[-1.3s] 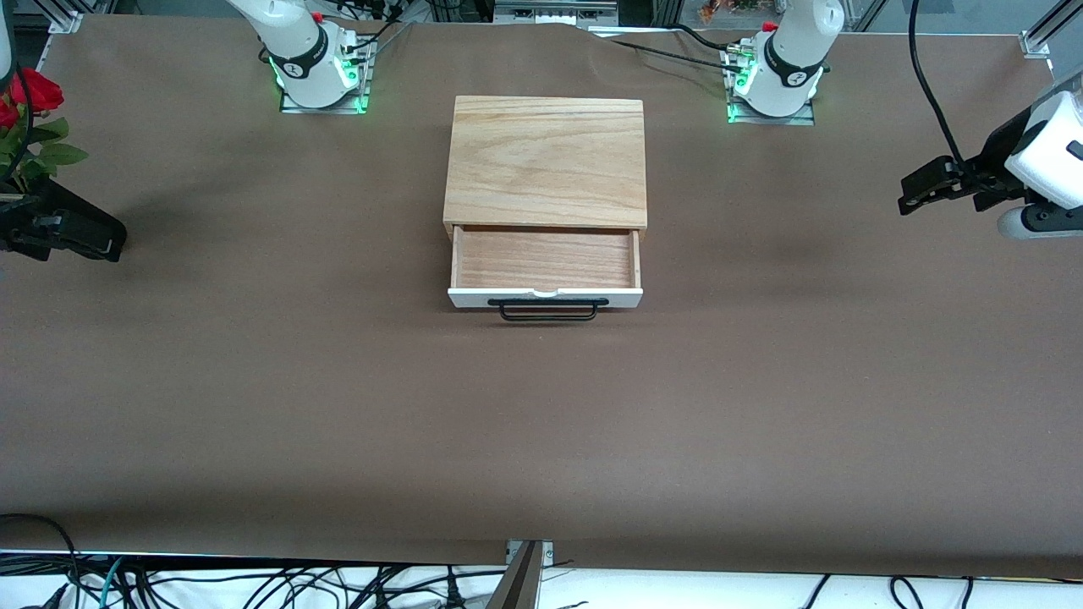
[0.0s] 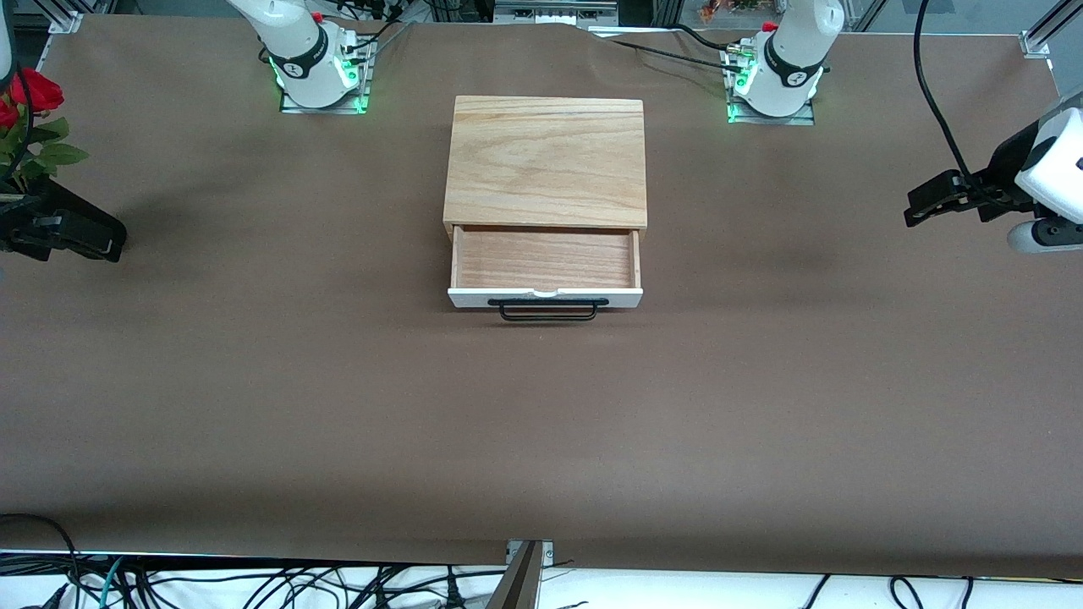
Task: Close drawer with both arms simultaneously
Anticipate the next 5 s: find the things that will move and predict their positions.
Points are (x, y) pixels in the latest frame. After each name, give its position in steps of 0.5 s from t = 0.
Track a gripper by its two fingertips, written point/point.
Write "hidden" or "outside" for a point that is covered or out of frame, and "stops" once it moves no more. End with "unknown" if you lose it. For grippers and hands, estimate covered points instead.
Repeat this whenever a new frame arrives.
robot's left gripper: (909, 220)/(977, 215) (906, 223)/(974, 218) (906, 223)/(974, 218) (907, 220)/(975, 215) (906, 222)/(972, 217) (890, 226)/(955, 222) (860, 241)/(923, 240) (779, 248)/(833, 253) (701, 302)/(745, 307) (628, 319)/(670, 324) (600, 320)/(641, 326)
robot's right gripper: (51, 256)/(116, 257) (51, 256)/(116, 257) (51, 256)/(116, 257) (51, 256)/(116, 257) (68, 264)/(130, 265) (168, 308)/(225, 301) (265, 349)/(317, 338) (351, 357)/(398, 343) (401, 349)/(447, 337) (426, 336)/(473, 327) (437, 319)/(483, 311)

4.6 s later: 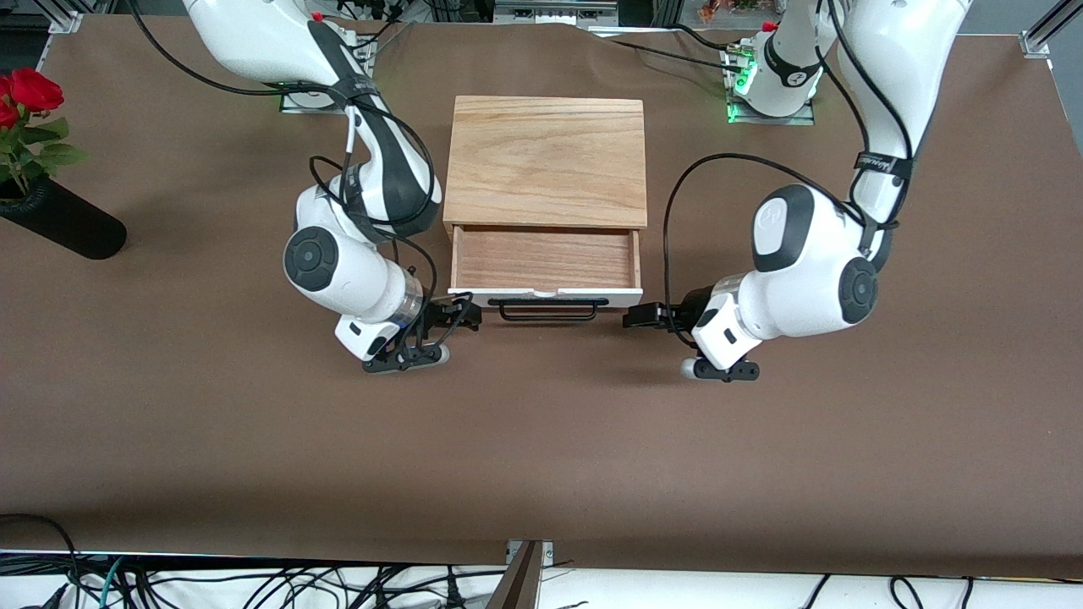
white-fronted wooden drawer with black handle: (545, 257) (545, 256) (545, 246) (545, 235) (545, 222) (545, 205) stops
robot's left gripper: (625, 321)/(666, 325) (599, 320)/(641, 325) (582, 305)/(622, 312) (582, 283)/(623, 290) (583, 261)/(623, 270) (583, 242)/(623, 251) (588, 233)/(628, 243) (609, 258)/(651, 267) (711, 293)/(757, 299) (828, 248)/(884, 251) (881, 224)/(947, 223)
robot's right gripper: (428, 335)/(475, 326) (436, 317)/(483, 309) (435, 308)/(481, 300) (444, 297)/(489, 287) (449, 276)/(494, 266) (447, 259)/(492, 248) (446, 253)/(490, 242) (433, 270)/(478, 261) (355, 325)/(404, 315) (262, 352)/(315, 346) (101, 340)/(167, 341)

